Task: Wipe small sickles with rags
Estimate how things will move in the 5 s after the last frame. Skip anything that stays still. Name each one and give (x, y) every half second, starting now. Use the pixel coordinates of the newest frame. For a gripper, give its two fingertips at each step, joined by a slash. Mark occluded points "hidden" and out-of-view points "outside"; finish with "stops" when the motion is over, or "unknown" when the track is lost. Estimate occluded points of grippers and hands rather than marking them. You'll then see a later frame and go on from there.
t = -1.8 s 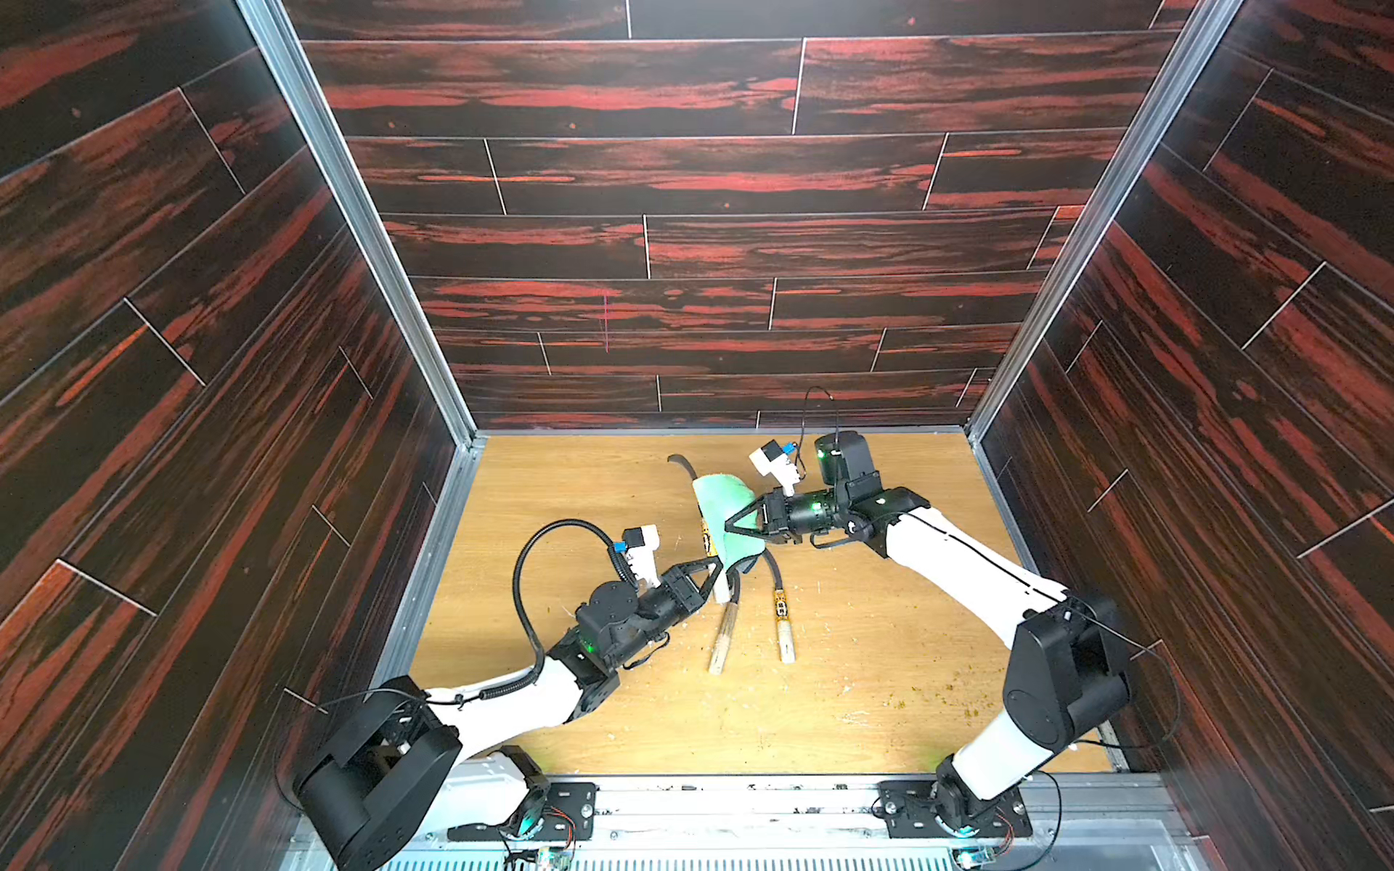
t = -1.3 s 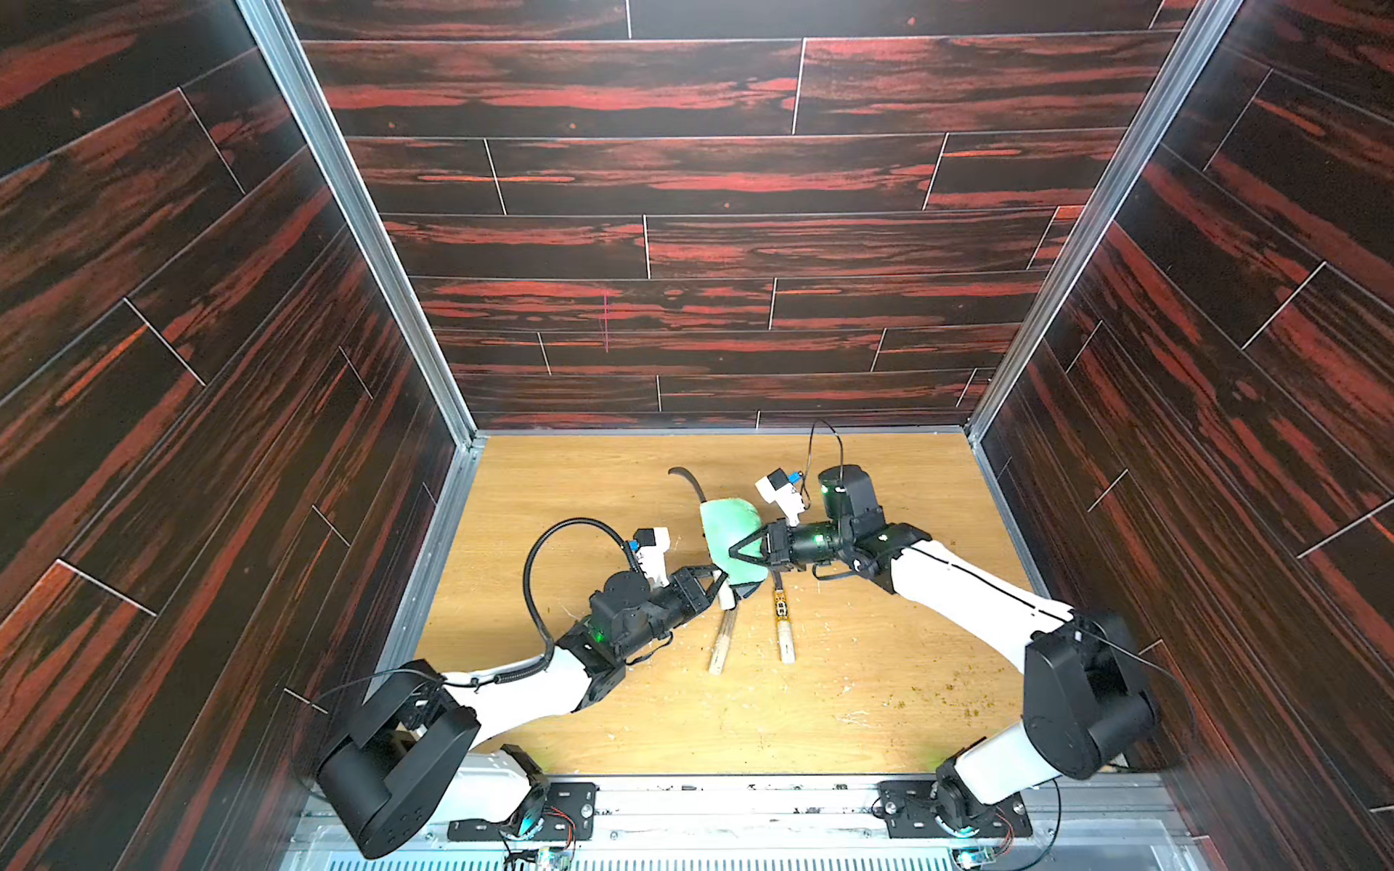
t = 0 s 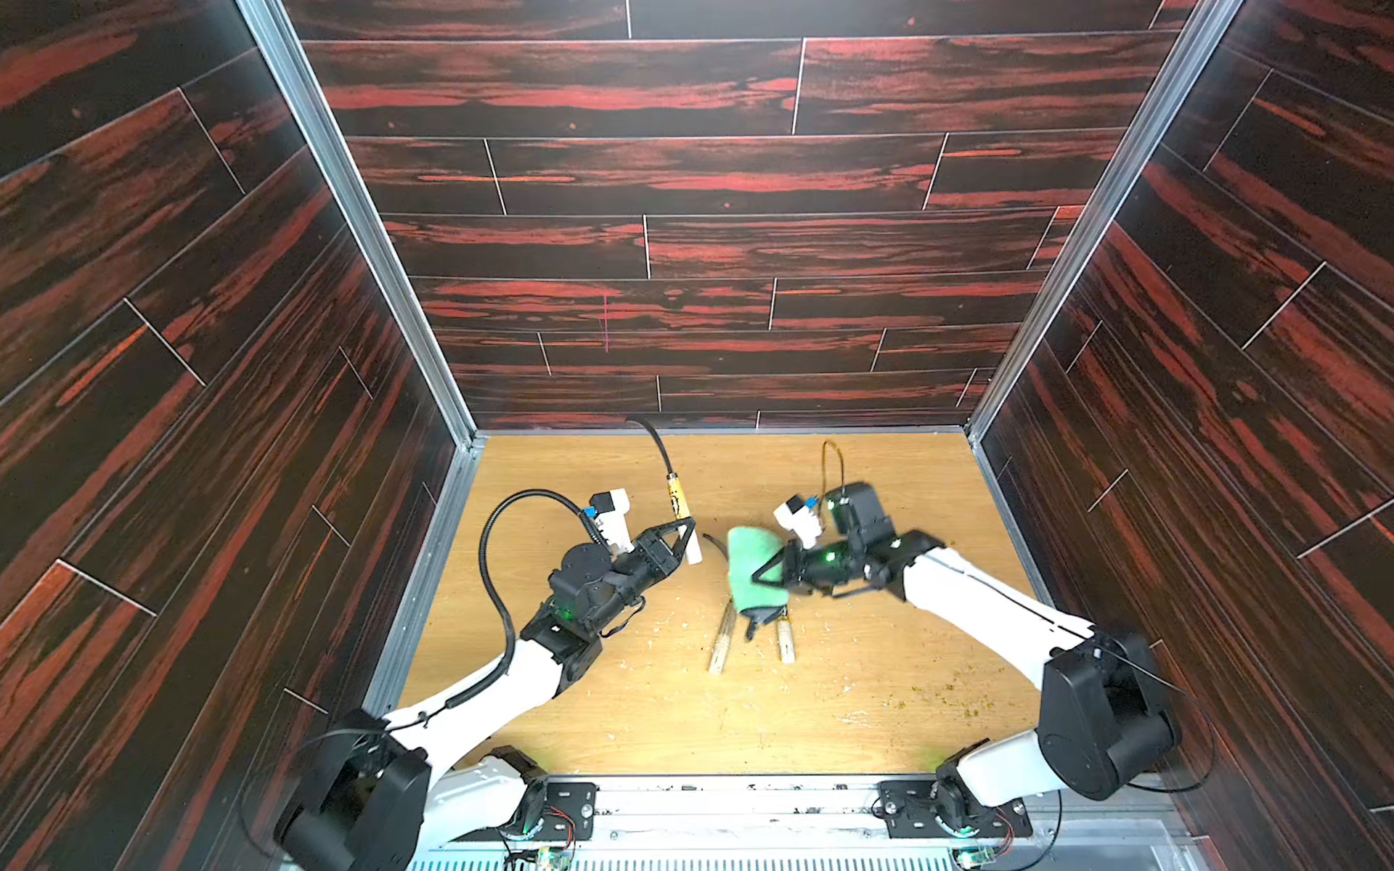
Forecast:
small sickle with yellow-labelled wooden handle: (675, 492) (676, 513) (677, 529) (677, 529) (680, 529) (684, 529) (695, 526) (719, 529) (747, 533) stops
green rag with black trim: (756, 575) (796, 585) (828, 593) stops
robot's left gripper: (685, 524)/(690, 521) (682, 557)/(689, 554) (683, 559)/(690, 555) (683, 559)/(690, 555) (685, 559)/(692, 555) (687, 558)/(693, 555) (696, 555)/(702, 552) (727, 567)/(732, 564) (750, 566)/(755, 563) stops
robot's right gripper: (752, 581)/(754, 582) (827, 579)/(830, 580) (821, 590)/(845, 595) (825, 592)/(853, 597) (827, 581)/(869, 589) (831, 576)/(878, 585) (816, 552)/(851, 561) (775, 533)/(789, 539) (756, 534)/(768, 541) (746, 536)/(757, 542) (748, 537)/(751, 539)

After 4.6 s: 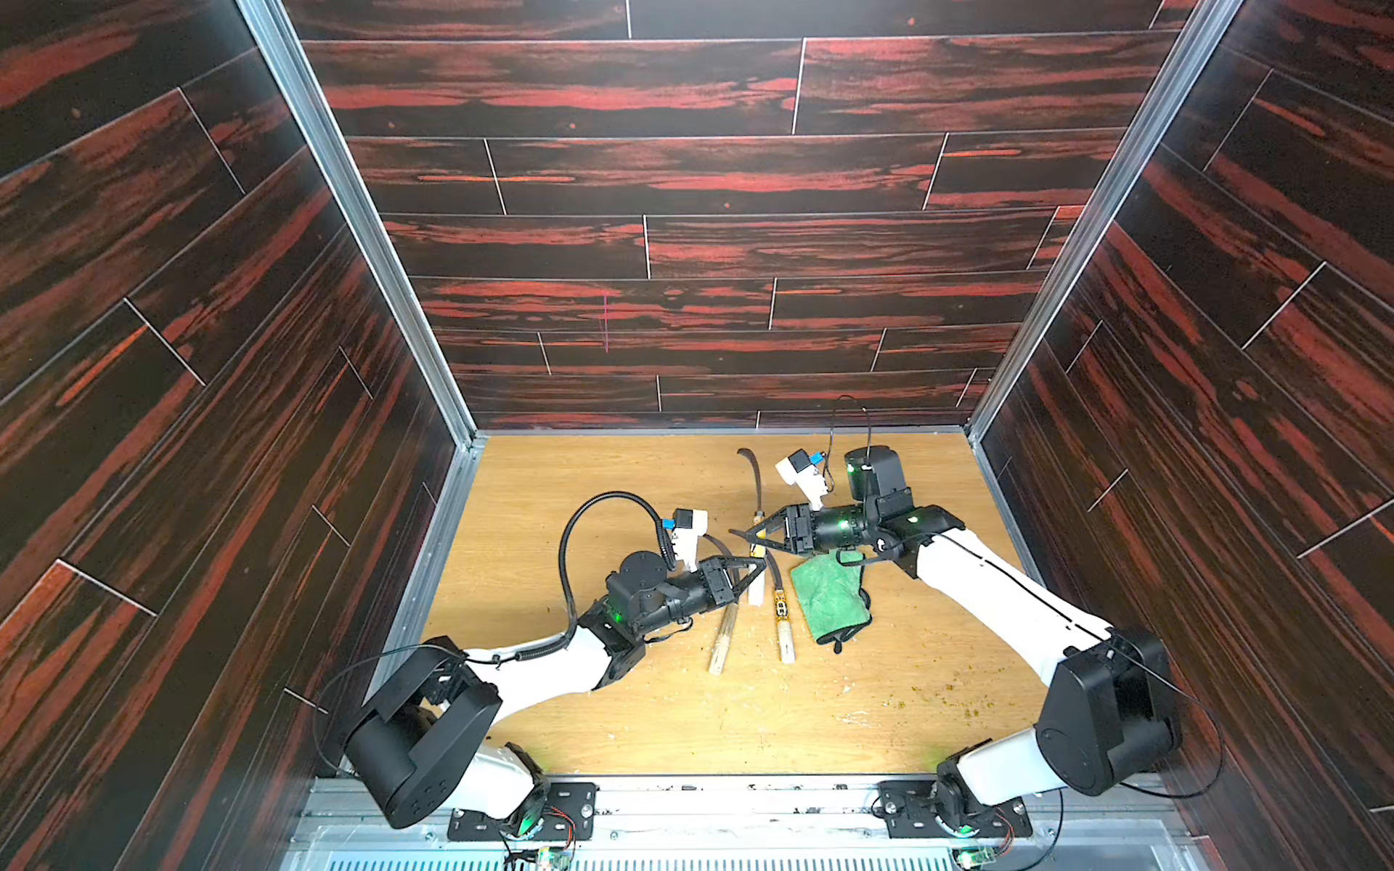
small sickle with yellow-labelled wooden handle: (758, 531) (754, 531) (745, 529) (740, 527) (740, 529) (742, 536) (722, 548) (717, 558) (719, 563) (722, 557) (729, 548)
green rag with black trim: (830, 599) (830, 599) (830, 599) (830, 599) (830, 599) (830, 599) (830, 599) (835, 604) (840, 606) (818, 563) (780, 511)
robot's left gripper: (758, 564)/(762, 562) (759, 564)/(764, 562) (763, 560)/(771, 557) (768, 556)/(776, 553) (775, 564)/(781, 562) (775, 570)/(781, 567) (752, 587)/(759, 585) (737, 598)/(743, 597) (748, 610)/(753, 609) (751, 605)/(755, 604) (765, 592)/(768, 590)
robot's right gripper: (746, 535)/(755, 540) (747, 537)/(751, 539) (738, 536)/(741, 539) (735, 530)/(738, 533) (733, 528)/(737, 532) (732, 527)/(744, 534) (769, 529)/(796, 535) (809, 597)/(841, 601) (830, 611)/(837, 612) (815, 575)/(816, 575) (777, 513)/(778, 513)

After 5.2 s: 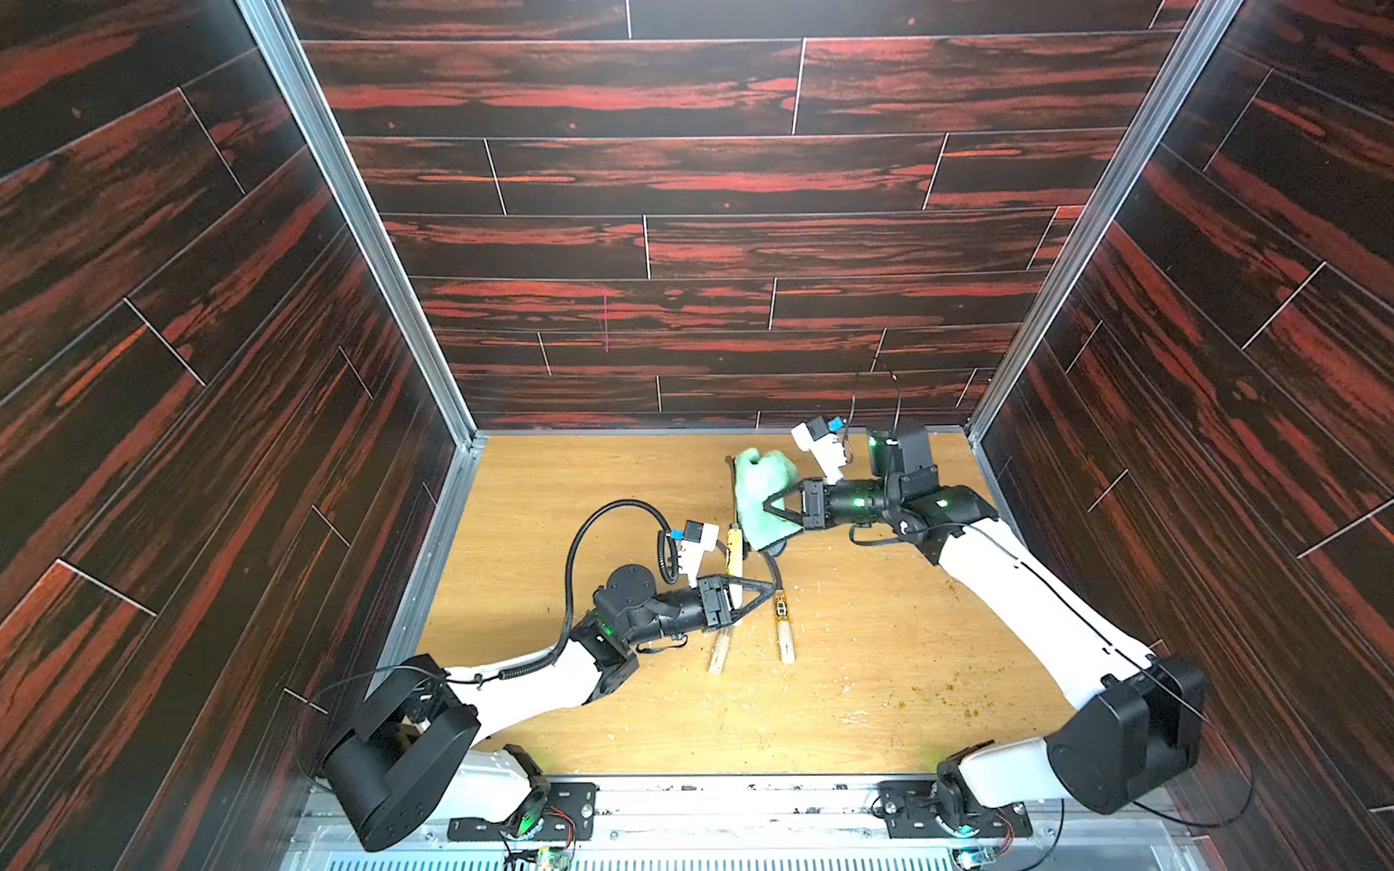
green rag with black trim: (764, 501) (747, 486) (732, 468) (723, 473) (746, 486) (765, 500) (743, 498) (724, 479) (721, 471) (721, 483) (751, 524)
robot's right gripper: (763, 504)/(764, 504) (741, 490)/(741, 490) (727, 465)/(727, 465) (716, 475)/(717, 475) (743, 518)/(743, 518) (761, 502)/(761, 502) (739, 508)/(740, 508) (718, 483)/(719, 482) (712, 468)/(713, 468) (714, 485)/(715, 485) (745, 546)/(745, 546)

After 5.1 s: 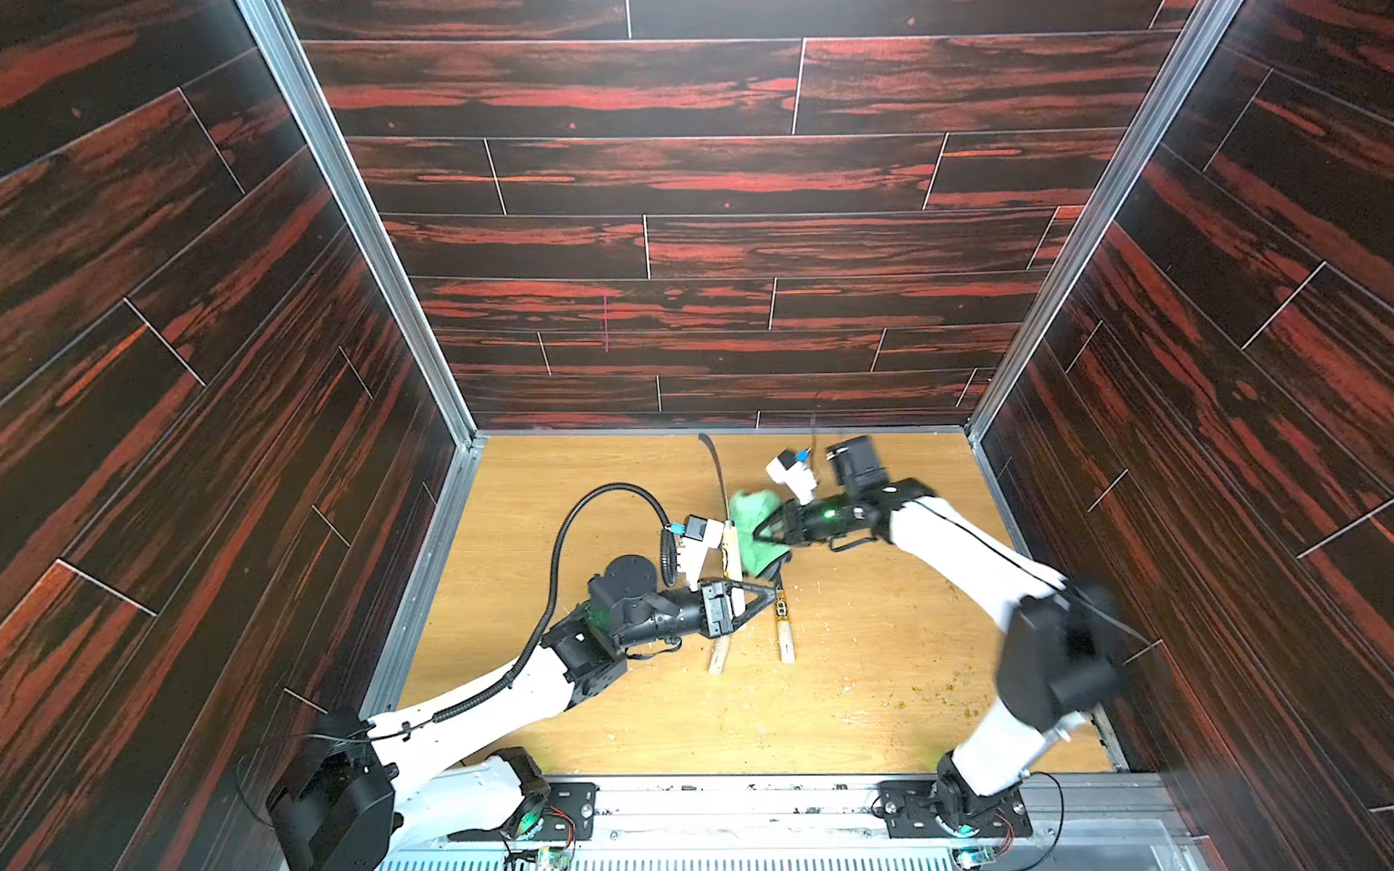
small sickle with yellow-labelled wooden handle: (730, 538) (734, 557) (728, 564) (723, 571) (723, 579) (723, 587) (729, 581) (717, 558) (706, 537) (722, 525) (732, 534)
green rag with black trim: (758, 533) (762, 538) (749, 542) (736, 512) (722, 504) (708, 495) (723, 501) (750, 508) (751, 498) (744, 483) (725, 471)
robot's left gripper: (769, 593)/(774, 594) (754, 617)/(762, 619) (742, 626)/(751, 628) (730, 634)/(740, 637) (719, 649)/(729, 652) (718, 664)/(728, 668) (733, 646)/(741, 650) (734, 621)/(742, 624) (741, 577)/(745, 578) (766, 575)/(769, 574) (779, 586)/(784, 585)
robot's right gripper: (753, 536)/(753, 536) (759, 544)/(759, 544) (744, 545)/(744, 545) (733, 514)/(734, 514) (723, 504)/(724, 504) (712, 500)/(713, 500) (729, 512)/(729, 512) (753, 506)/(753, 506) (757, 499)/(758, 499) (741, 486)/(741, 485) (719, 472)/(719, 472)

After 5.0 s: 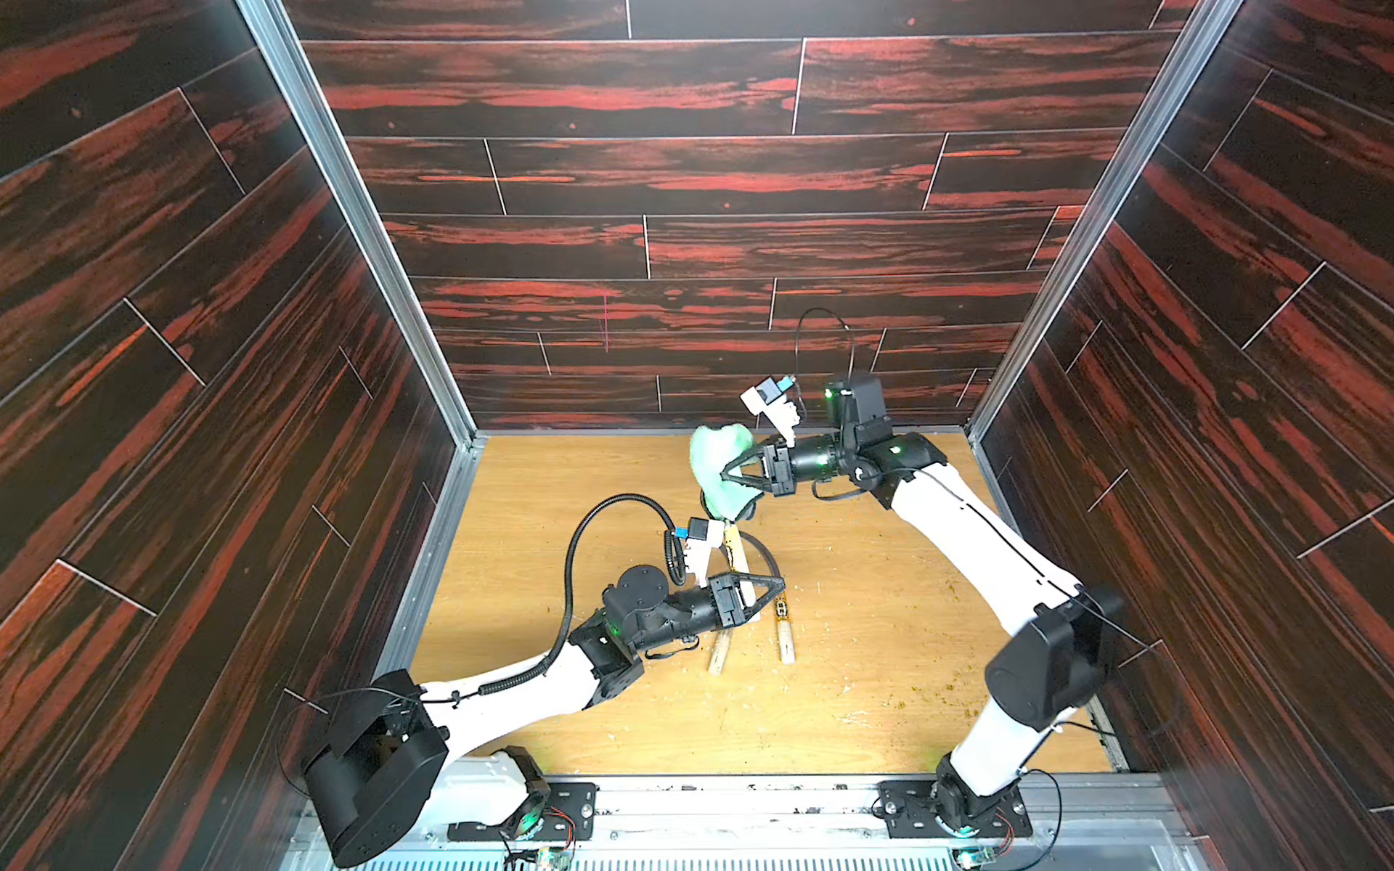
small sickle with yellow-labelled wooden handle: (732, 533) (732, 547) (706, 541) (673, 547) (677, 564) (677, 583) (675, 598) (675, 603) (675, 605) (677, 612) (677, 616)
green rag with black trim: (725, 473) (723, 455) (735, 481) (792, 524) (838, 552) (851, 564) (849, 567) (847, 571) stops
robot's left gripper: (780, 585)/(784, 584) (776, 603)/(781, 602) (752, 600)/(758, 603) (697, 608)/(707, 607) (682, 626)/(693, 626) (673, 643)/(684, 644) (668, 659)/(679, 660) stops
robot's right gripper: (719, 473)/(719, 473) (718, 454)/(719, 453) (724, 472)/(725, 472) (800, 522)/(801, 522) (847, 558)/(848, 559) (846, 563)/(849, 564) (845, 563)/(849, 564) (841, 570)/(848, 571) stops

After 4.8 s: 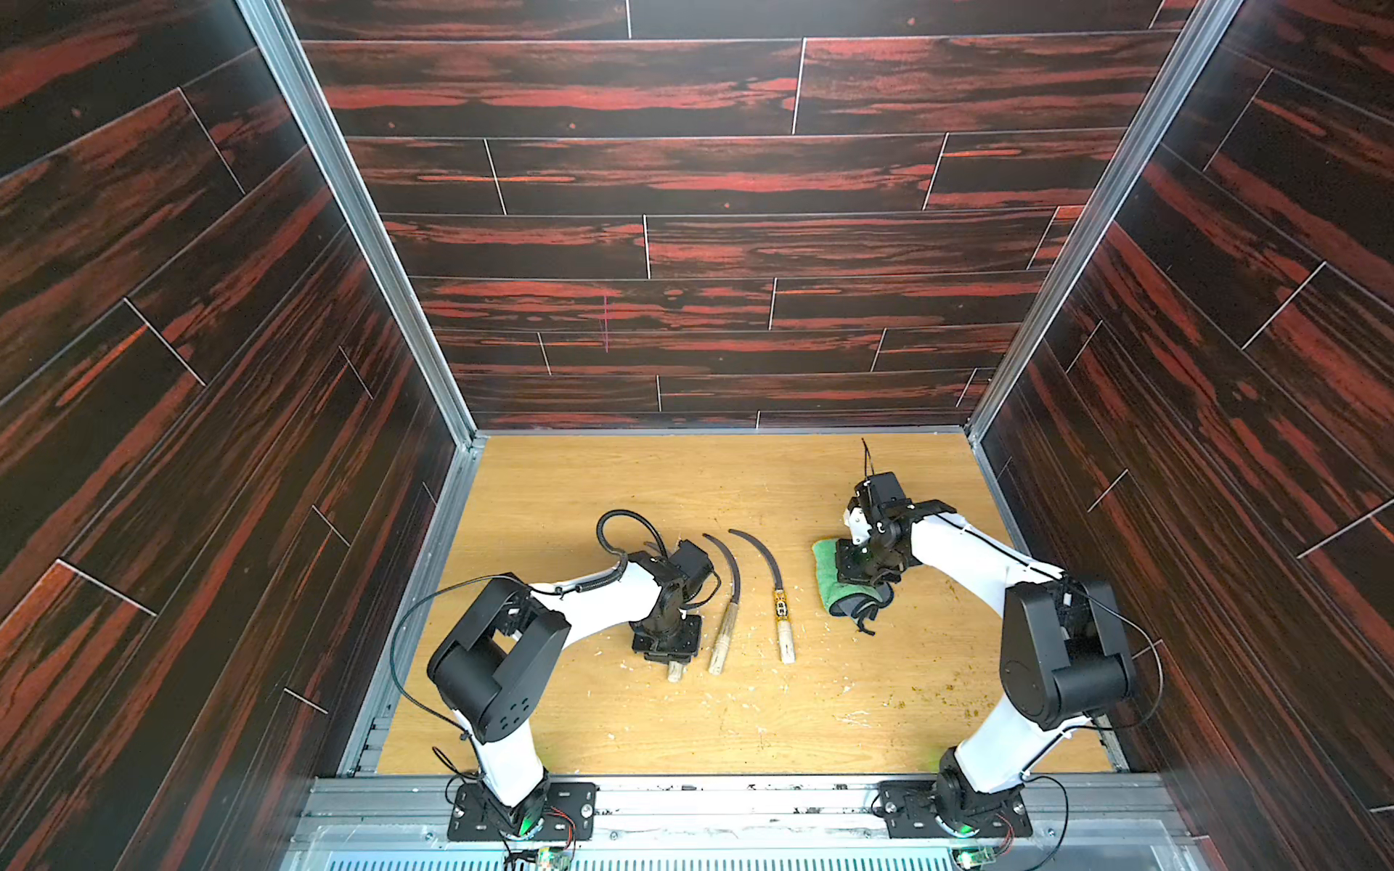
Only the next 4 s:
robot's left gripper: (672, 662)/(687, 663) (661, 658)/(689, 660) (646, 635)/(683, 639) (602, 586)/(642, 585) (476, 575)/(523, 557) (449, 599)/(502, 568) (462, 580)/(513, 553) (484, 567)/(535, 546) (492, 561)/(543, 543)
robot's right gripper: (840, 578)/(847, 579) (832, 576)/(857, 582) (828, 575)/(874, 585) (849, 551)/(902, 564) (876, 538)/(931, 553) (902, 535)/(957, 552) (917, 536)/(971, 556) (920, 534)/(973, 552) (915, 527)/(965, 540)

